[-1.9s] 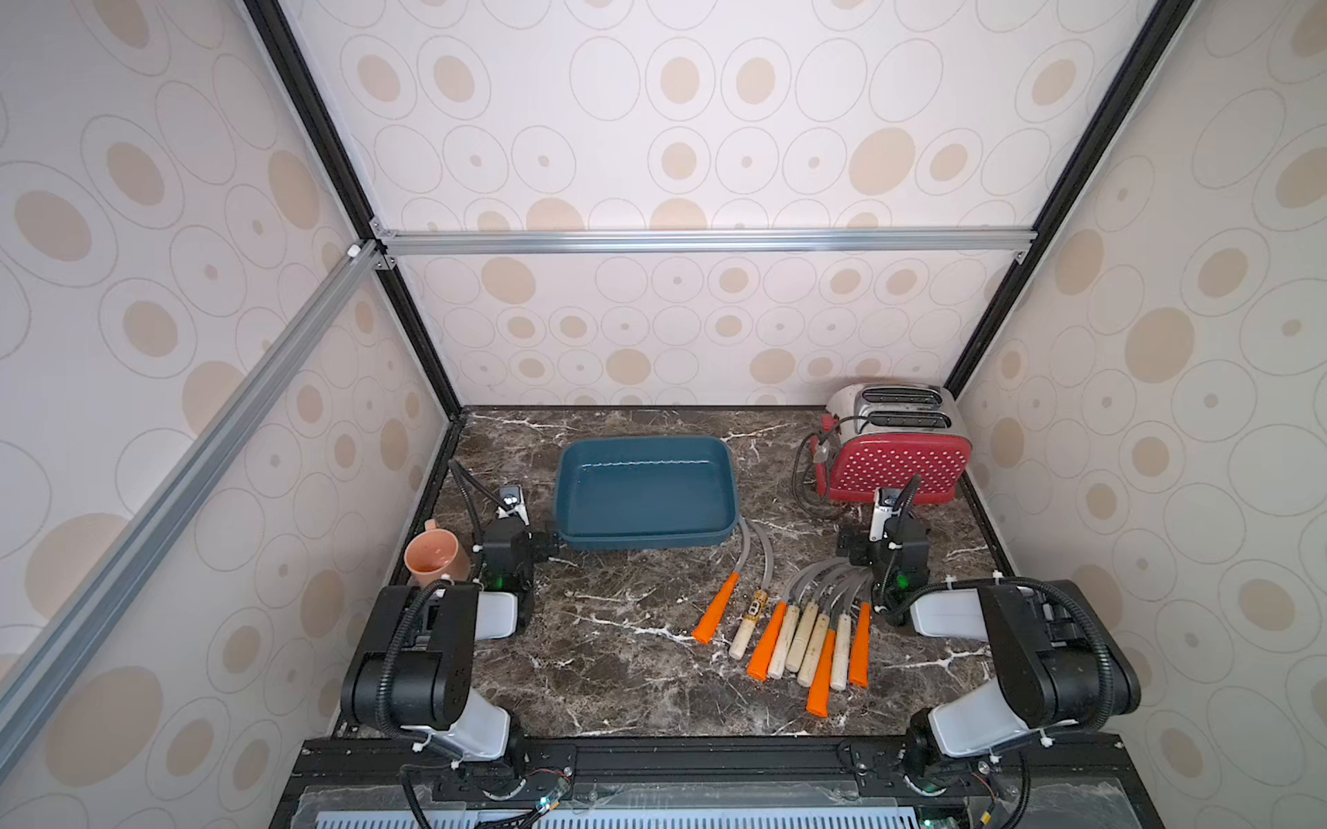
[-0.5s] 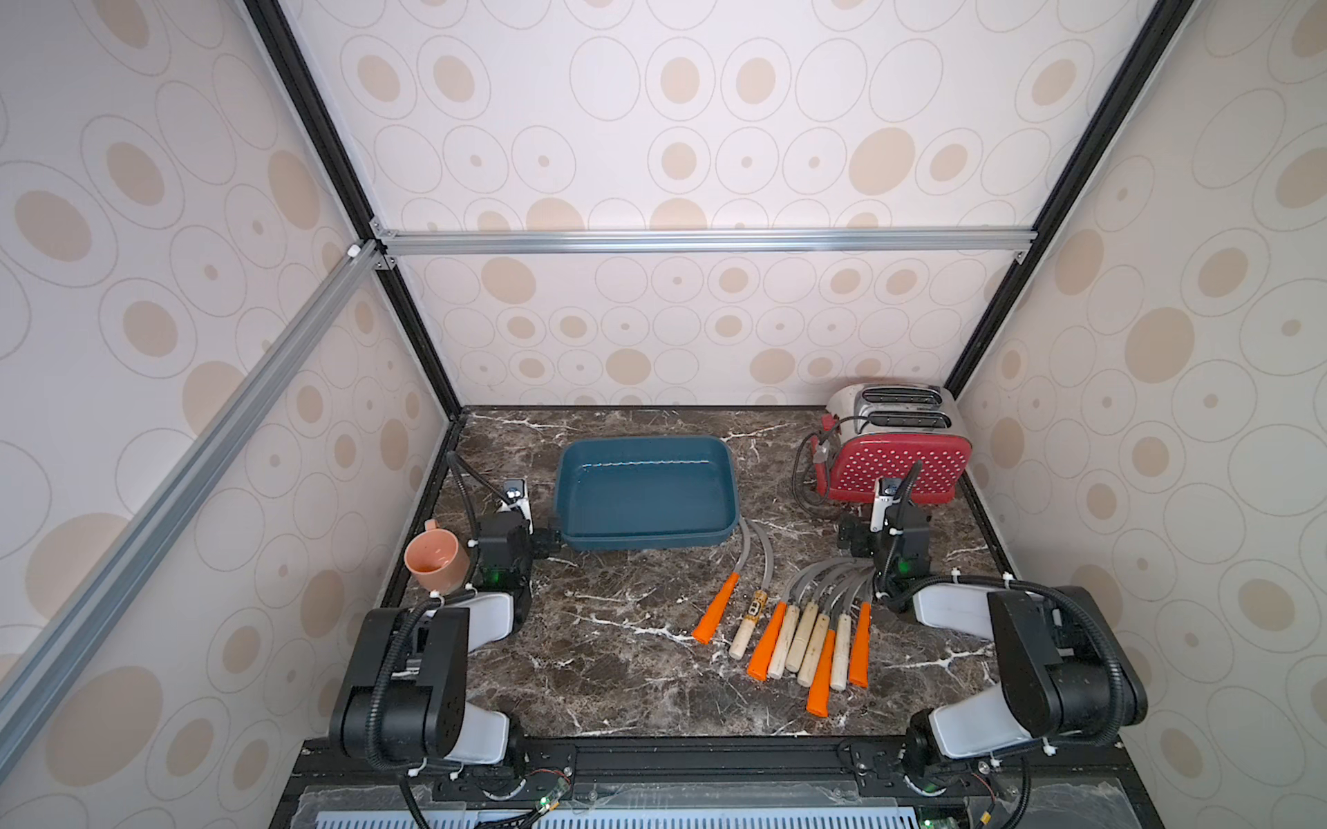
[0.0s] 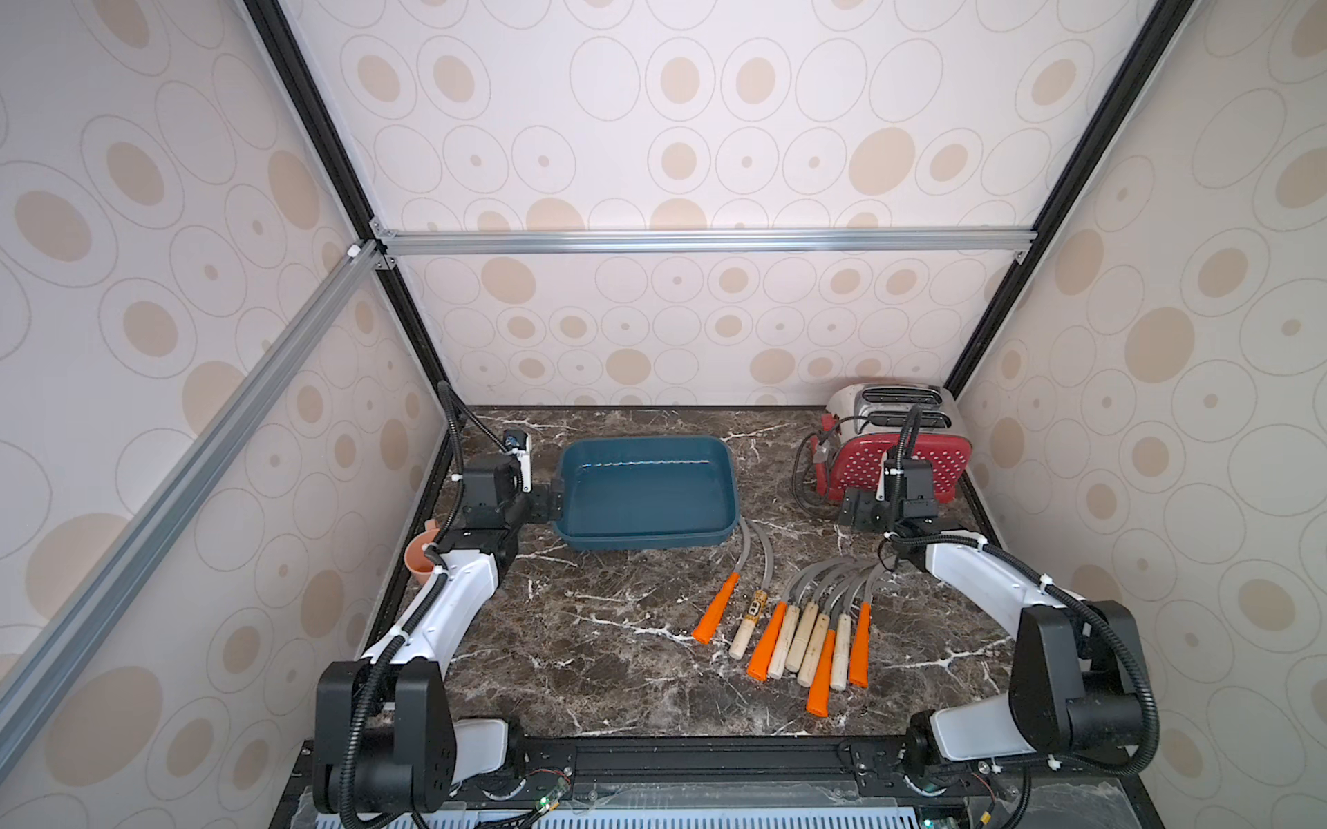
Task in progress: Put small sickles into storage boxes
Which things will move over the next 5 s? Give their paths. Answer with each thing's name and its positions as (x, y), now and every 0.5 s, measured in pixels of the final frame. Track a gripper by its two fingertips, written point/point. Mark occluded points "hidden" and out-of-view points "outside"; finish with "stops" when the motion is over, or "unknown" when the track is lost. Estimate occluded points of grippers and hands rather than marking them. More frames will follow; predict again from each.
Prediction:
wooden-handled sickle with label: (757, 595) (757, 595) (757, 595) (757, 595) (757, 595) (756, 596) (755, 598) (756, 598) (765, 593) (774, 588) (784, 581)
robot's left gripper: (501, 479)/(555, 482) (496, 477)/(555, 489) (487, 397)/(552, 416) (510, 428)/(565, 448) (530, 432)/(585, 450) (540, 437)/(593, 453) (538, 434)/(591, 450) (543, 434)/(595, 452) stops
robot's right gripper: (848, 498)/(898, 508) (834, 508)/(882, 520) (787, 547)/(819, 550) (780, 578)/(804, 581) (742, 582)/(779, 584) (744, 607)/(771, 609) (742, 611)/(762, 613) (746, 610)/(760, 612) (752, 607)/(763, 609) (772, 600)/(783, 602) (779, 590)/(791, 591)

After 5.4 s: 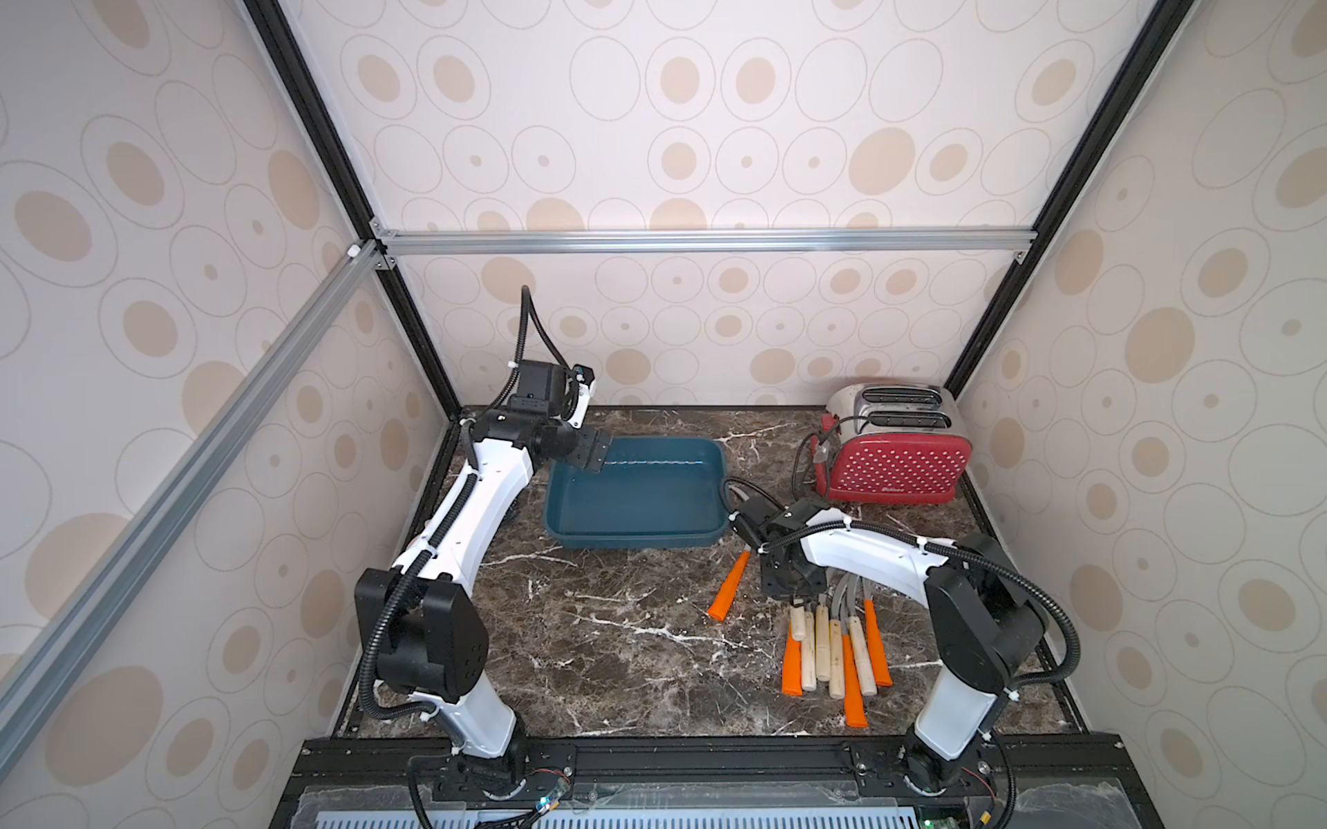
wooden-handled sickle with label: (792, 574) (796, 567) (799, 560) (764, 523) (712, 487) (679, 475) (655, 476) (646, 480) (647, 487) stops
robot's left gripper: (556, 430)/(606, 448) (557, 431)/(607, 448) (556, 429)/(606, 446) (527, 405)/(582, 417) (497, 395)/(558, 408) (497, 402)/(556, 415) (496, 402)/(556, 415) (499, 404)/(558, 417) (504, 411)/(562, 424) stops
robot's right gripper: (789, 589)/(801, 589) (812, 588)/(824, 588) (812, 582)/(823, 582) (771, 540)/(782, 539) (714, 507)/(724, 504) (685, 485)/(693, 480) (662, 487)/(670, 482) (660, 498)/(666, 491) (660, 499)/(666, 492) (657, 502)/(670, 490) (664, 483)/(689, 468)

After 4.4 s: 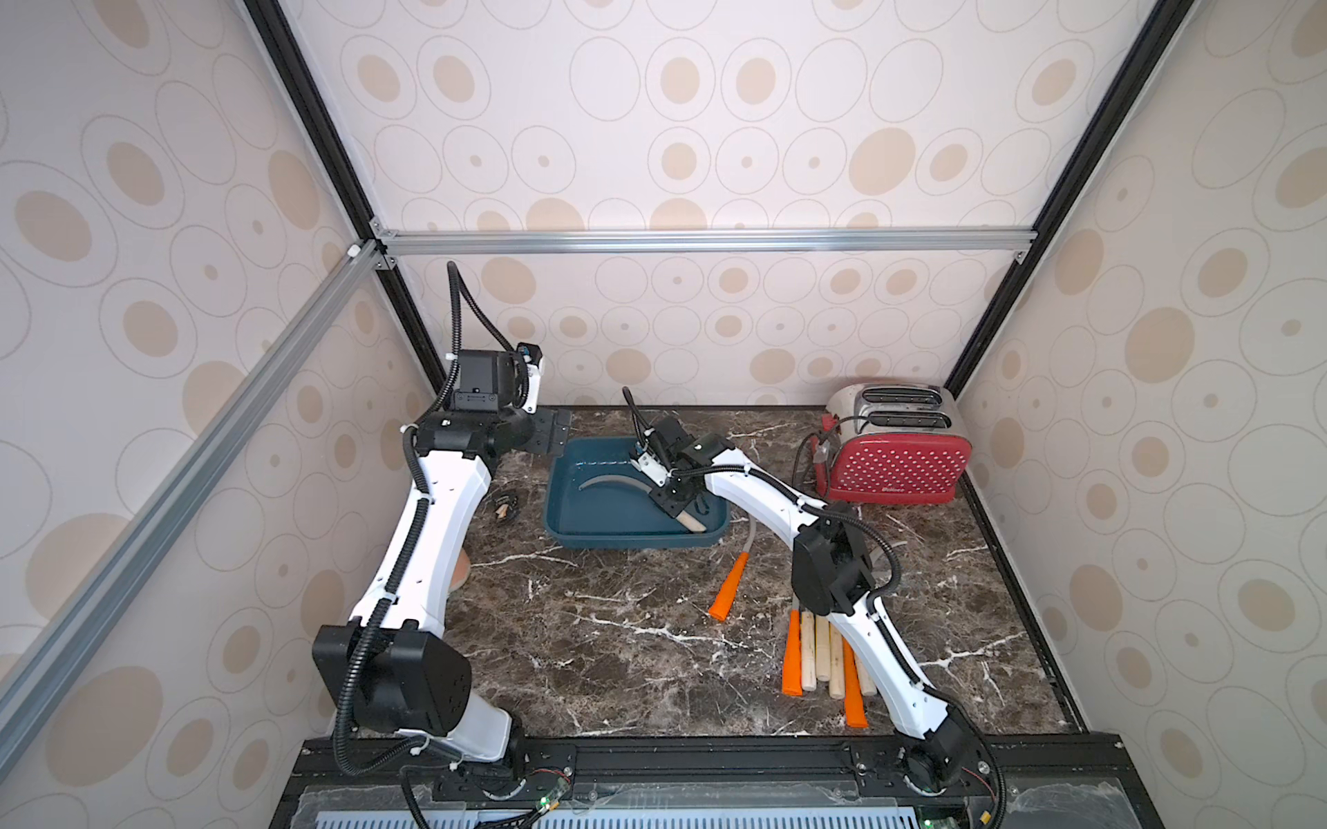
robot's left gripper: (507, 414)/(564, 426) (509, 413)/(566, 425) (509, 397)/(567, 412) (557, 412)/(607, 436) (565, 412)/(614, 434) (564, 410)/(613, 432) (557, 408)/(607, 430) (542, 408)/(594, 429) stops
robot's right gripper: (658, 502)/(669, 491) (660, 490)/(682, 474) (720, 461)/(762, 455) (789, 578)/(825, 581) (829, 618)/(859, 626) (811, 623)/(840, 630) (790, 608)/(814, 612) (753, 589)/(785, 592) (722, 576)/(756, 580) stops

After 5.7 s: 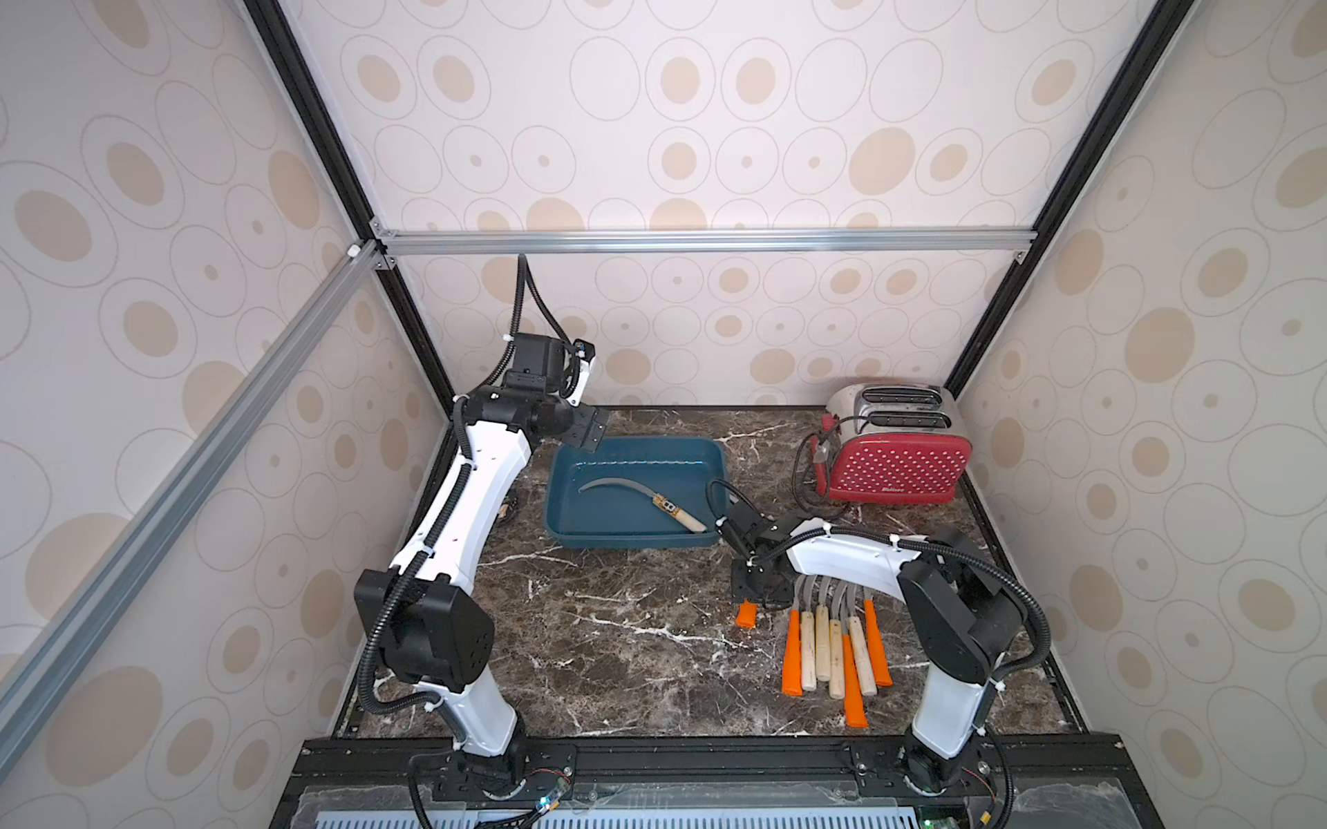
orange-handled sickle: (751, 568) (757, 568) (761, 568) (766, 567) (771, 566) (778, 566) (784, 562) (783, 551) (776, 525) (740, 478) (698, 451)
robot's left gripper: (547, 404)/(598, 427) (550, 404)/(601, 427) (554, 405)/(604, 428) (556, 404)/(606, 427) (557, 400)/(607, 423) (557, 398)/(608, 421) (558, 395)/(609, 418) (558, 394)/(609, 417) (558, 394)/(609, 417) (542, 383)/(597, 405) (513, 374)/(573, 395)
robot's right gripper: (738, 595)/(765, 597) (744, 601)/(766, 604) (749, 602)/(766, 605) (753, 604)/(767, 606) (754, 599)/(767, 602) (766, 594)/(779, 598) (774, 591)/(787, 595) (771, 585)/(783, 589) (770, 560)/(782, 564) (743, 511)/(756, 512) (708, 497)/(719, 495)

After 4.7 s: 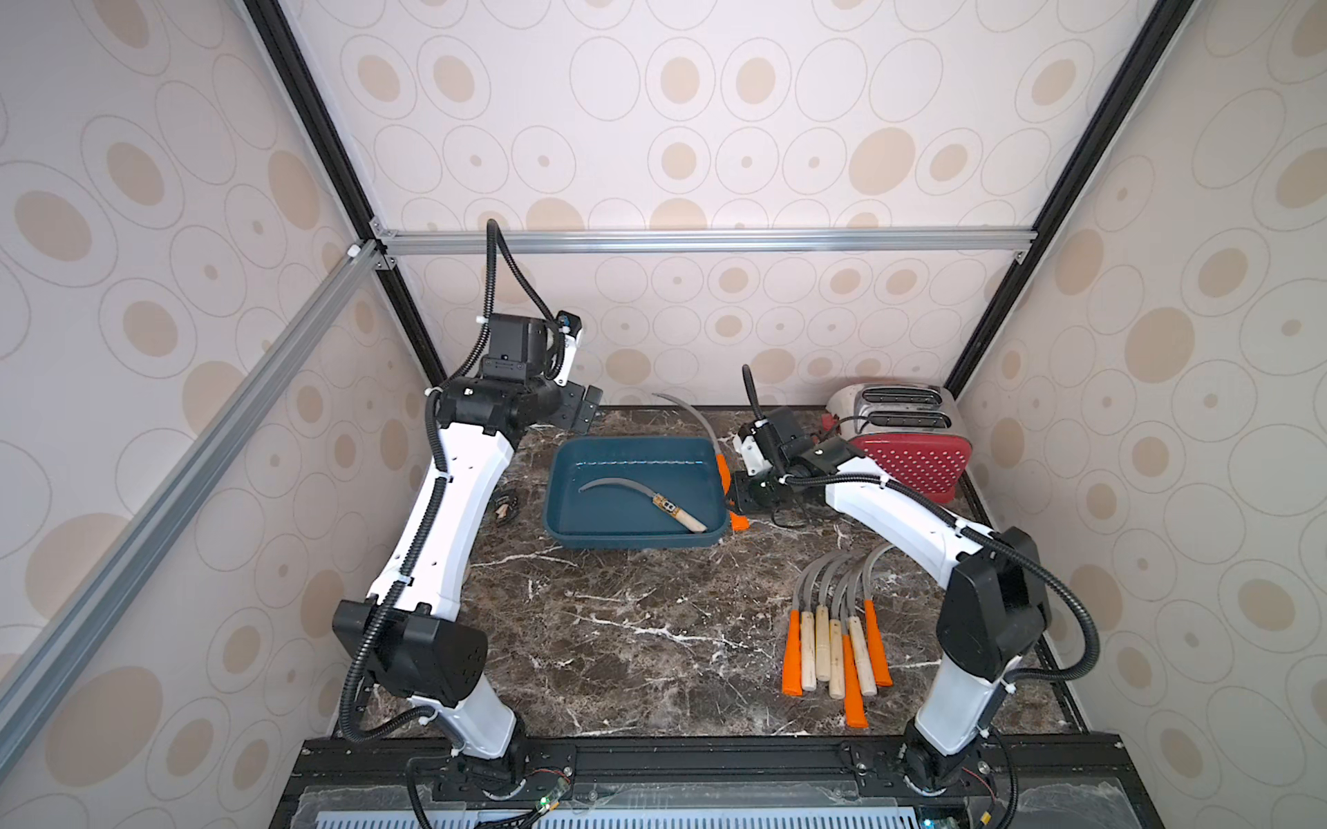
orange-handled sickle: (719, 456) (684, 448) (659, 465) (657, 479) (657, 487) stops
robot's left gripper: (532, 379)/(588, 401) (508, 374)/(568, 394) (502, 372)/(563, 392) (505, 386)/(565, 406) (506, 396)/(566, 415) (507, 396)/(567, 416) (508, 398)/(568, 419) (513, 398)/(572, 418) (523, 399)/(581, 420) (576, 421)/(623, 446) (577, 431)/(623, 454)
robot's right gripper: (726, 501)/(738, 500) (695, 487)/(706, 485) (678, 497)/(688, 492) (680, 507)/(690, 500) (681, 510)/(689, 502) (681, 509)/(690, 501) (677, 507)/(689, 495) (680, 493)/(706, 475) (746, 485)/(790, 478) (804, 533)/(845, 535) (820, 574)/(857, 580)

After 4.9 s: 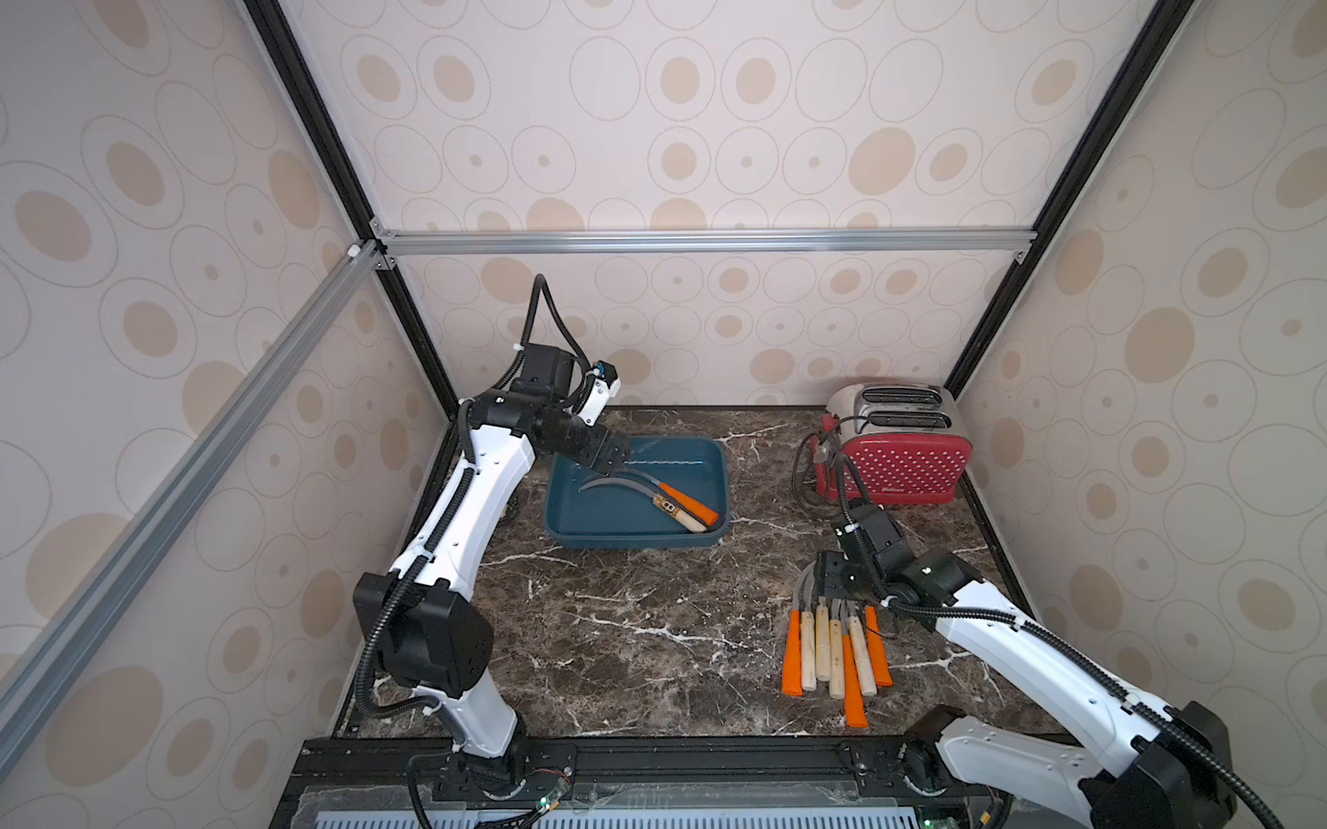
robot's right gripper: (817, 568)/(854, 573) (823, 611)/(853, 617) (810, 618)/(838, 624) (809, 618)/(836, 623) (835, 614)/(859, 621) (847, 617)/(870, 625) (854, 615)/(878, 625) (829, 605)/(852, 612) (793, 609)/(815, 612) (777, 614)/(798, 615) (775, 626)/(795, 627)

